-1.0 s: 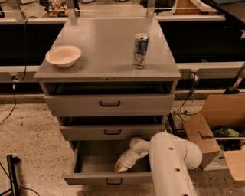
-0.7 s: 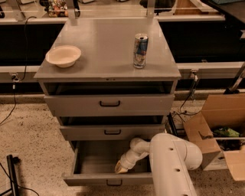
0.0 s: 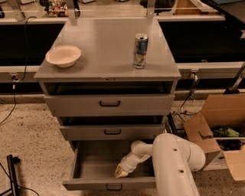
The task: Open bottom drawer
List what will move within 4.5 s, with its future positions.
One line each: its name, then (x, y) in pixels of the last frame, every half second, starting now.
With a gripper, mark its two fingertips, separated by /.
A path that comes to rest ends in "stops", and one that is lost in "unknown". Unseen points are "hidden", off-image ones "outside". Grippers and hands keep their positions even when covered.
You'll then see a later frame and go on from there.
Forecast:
white robot gripper with yellow fingers: (115, 176)/(117, 178) (115, 176)/(116, 178) (114, 176)/(115, 178) (112, 176)/(114, 178) (111, 178)/(112, 179) (110, 179)/(112, 181) (110, 181)/(111, 183) (111, 181)/(113, 182) (115, 178)/(117, 180) (117, 176)/(119, 179)

